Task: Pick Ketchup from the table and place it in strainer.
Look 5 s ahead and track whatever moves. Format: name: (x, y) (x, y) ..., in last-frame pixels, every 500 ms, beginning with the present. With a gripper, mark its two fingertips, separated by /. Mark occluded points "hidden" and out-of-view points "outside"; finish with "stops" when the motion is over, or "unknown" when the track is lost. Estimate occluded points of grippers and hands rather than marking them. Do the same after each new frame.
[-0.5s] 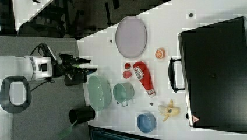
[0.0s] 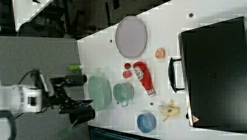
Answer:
red ketchup bottle: (144, 78) (144, 78) (144, 78) (144, 78) (144, 78) (143, 77) (142, 77) (133, 78) (116, 77) (94, 77) (85, 84)
robot gripper: (93, 101)/(89, 104) (108, 93)/(104, 95) (122, 85)/(119, 86) (132, 77)/(128, 77) (140, 74)/(135, 74) (145, 76)/(140, 76) (149, 78)/(144, 79) (141, 79)/(136, 79) (124, 79)/(119, 79) (103, 79)/(98, 80) (92, 86)/(88, 87)

